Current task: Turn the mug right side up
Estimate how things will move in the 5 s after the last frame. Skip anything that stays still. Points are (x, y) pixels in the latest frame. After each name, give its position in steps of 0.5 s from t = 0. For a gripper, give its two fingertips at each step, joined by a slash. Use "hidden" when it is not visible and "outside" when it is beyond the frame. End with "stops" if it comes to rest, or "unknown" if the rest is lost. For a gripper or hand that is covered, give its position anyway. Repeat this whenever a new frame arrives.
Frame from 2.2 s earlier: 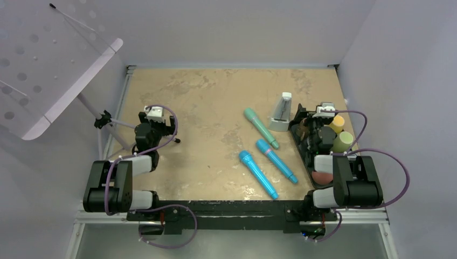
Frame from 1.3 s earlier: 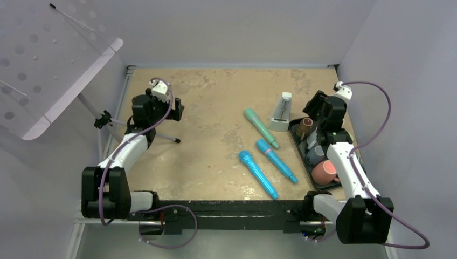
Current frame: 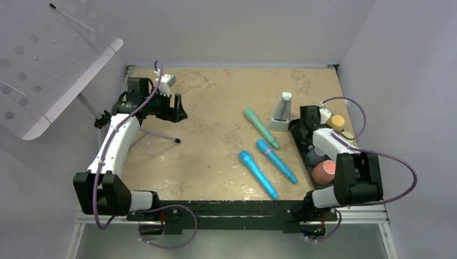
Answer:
brown mug: hidden hidden hidden (312, 109) (290, 69) (247, 68) (217, 73) (202, 85) (190, 100) (184, 112) (179, 117)
robot's left gripper: (173, 112)/(187, 116) (174, 110)/(187, 115) (175, 111)/(187, 115) (177, 103)/(189, 107) (192, 87)/(200, 89) (204, 79)/(209, 78) (208, 78)/(210, 76) (210, 80)/(210, 80) (193, 101)/(194, 101) (184, 113)/(185, 113) (183, 121)/(186, 123)
robot's right gripper: (297, 132)/(305, 138) (298, 131)/(303, 134) (302, 132)/(303, 133) (309, 117)/(310, 118) (287, 75)/(289, 75) (220, 90)/(221, 90) (209, 88)/(210, 88) (203, 94)/(206, 94) (212, 113)/(225, 112) (240, 109)/(257, 110) (299, 106)/(316, 115)

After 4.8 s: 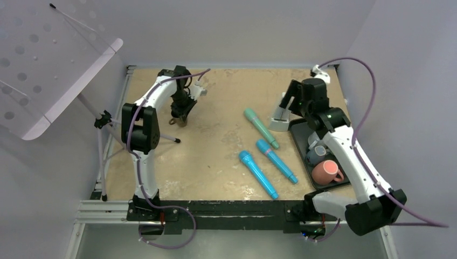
white footed mug: (318, 137) (318, 137) (318, 137) (315, 136) (312, 134) hidden hidden hidden (318, 71) (247, 70) (225, 69)
robot's left gripper: (184, 121)/(184, 122) (183, 115)/(190, 121) (187, 107)/(195, 113) (191, 109)/(197, 115) (193, 111)/(199, 116) (195, 112)/(201, 116) (194, 112)/(200, 117) (194, 107)/(201, 111) (203, 85)/(208, 89) (213, 73)/(216, 74) (218, 74)/(219, 73)
robot's right gripper: (282, 100)/(300, 107) (310, 115)/(329, 127) (315, 128)/(329, 138) (310, 130)/(319, 136) (308, 125)/(317, 132) (302, 131)/(310, 138) (306, 136)/(306, 136) (311, 124)/(313, 126) (309, 84)/(311, 85) (241, 87)/(242, 87) (219, 86)/(220, 86)

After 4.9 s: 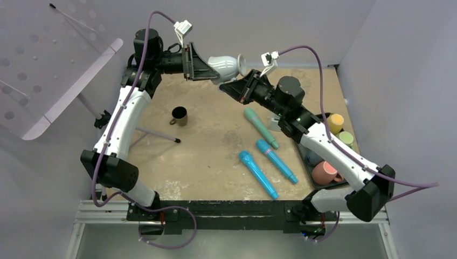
white footed mug: (226, 69) (218, 72) (200, 107) (195, 125) stops
blue-gray mug: (316, 155) (316, 155) (316, 155) (316, 155) (316, 155) (315, 155) (314, 155) (314, 155) (312, 151) (310, 144) (308, 140)
robot's left gripper: (218, 75)/(219, 74) (217, 76)/(217, 76) (198, 104)/(198, 105) (196, 131)/(196, 132) (196, 134)/(199, 140) (199, 119)/(203, 129) (198, 122)/(202, 132) stops
robot's right gripper: (220, 86)/(221, 86) (211, 91)/(218, 91) (228, 109)/(243, 110) (277, 104)/(294, 111) (315, 111)/(331, 124) (310, 132)/(324, 144) (309, 132)/(324, 145) (306, 137)/(319, 152) (302, 128)/(314, 143) (300, 118)/(310, 131) (305, 110)/(326, 112)

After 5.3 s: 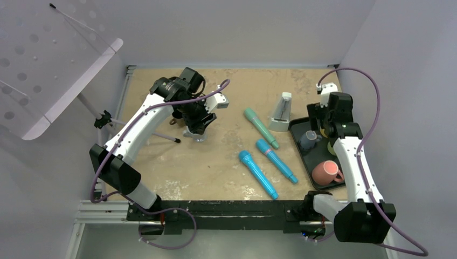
blue-gray mug: (308, 140) (308, 140) (308, 139) (307, 137) (307, 136) (307, 136) (307, 136) (307, 134) (312, 122) (310, 99) (281, 87)
robot's left gripper: (199, 123)/(203, 133) (200, 124)/(204, 133) (199, 123)/(203, 133) (199, 123)/(203, 133) (198, 123)/(202, 133) (198, 123)/(202, 133) (198, 123)/(202, 133) (199, 124)/(203, 134) (206, 115)/(210, 125) (217, 107)/(221, 118) (237, 94)/(240, 99)
robot's right gripper: (317, 121)/(341, 116) (318, 143)/(332, 128) (306, 140)/(316, 125) (300, 136)/(312, 120) (296, 129)/(312, 119) (298, 137)/(314, 128) (299, 137)/(311, 130) (301, 131)/(312, 125) (307, 125)/(319, 122) (314, 94)/(329, 92) (274, 88)/(285, 84)

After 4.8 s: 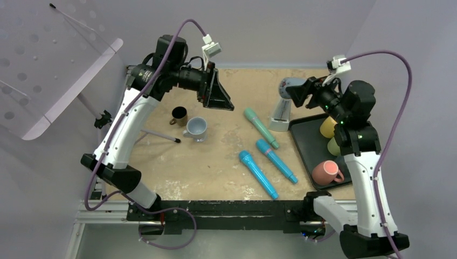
blue-gray mug: (291, 88) (261, 86) (250, 83) (237, 90) (210, 80) (201, 99) (202, 103) stops
yellow mug: (332, 125) hidden (332, 125) (332, 125) hidden hidden (332, 125) (332, 125) (330, 125) (324, 126) (321, 124)
robot's left gripper: (230, 99)/(234, 106) (244, 91)/(246, 92) (246, 88)/(246, 88) (238, 94)/(238, 95) (210, 85)/(211, 86) (204, 104)/(205, 105) (203, 110)/(204, 111) (201, 100)/(209, 110) (198, 90)/(207, 101) (198, 93)/(206, 104) (199, 96)/(208, 107)
robot's right gripper: (289, 87)/(303, 83) (258, 84)/(267, 81) (247, 82)/(254, 79) (242, 86)/(254, 85) (249, 86)/(266, 85) (256, 92)/(276, 91) (287, 89)/(308, 97) (330, 97)/(348, 111) (332, 107)/(347, 118) (319, 116)/(332, 126) (324, 105)/(342, 116)

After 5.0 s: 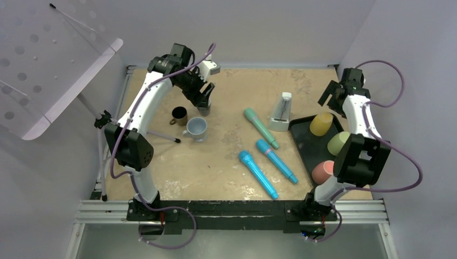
yellow mug: (321, 124) (321, 124) (321, 125) (319, 129) (315, 130) (309, 133) (307, 133) (310, 125) (312, 117) (301, 110) (269, 102)
robot's left gripper: (199, 96)/(208, 107) (199, 98)/(207, 108) (198, 99)/(207, 110) (198, 100)/(207, 110) (198, 100)/(207, 110) (200, 99)/(209, 109) (202, 97)/(210, 107) (206, 98)/(214, 106) (216, 97)/(222, 103) (234, 94)/(239, 97) (249, 96)/(251, 97)
robot's right gripper: (323, 106)/(342, 116) (323, 102)/(339, 110) (325, 112)/(335, 118) (324, 123)/(328, 125) (319, 123)/(321, 123) (314, 125)/(316, 125) (310, 124)/(312, 124) (313, 117)/(315, 117) (318, 102)/(320, 102) (303, 95)/(305, 95) (269, 86)/(270, 86)

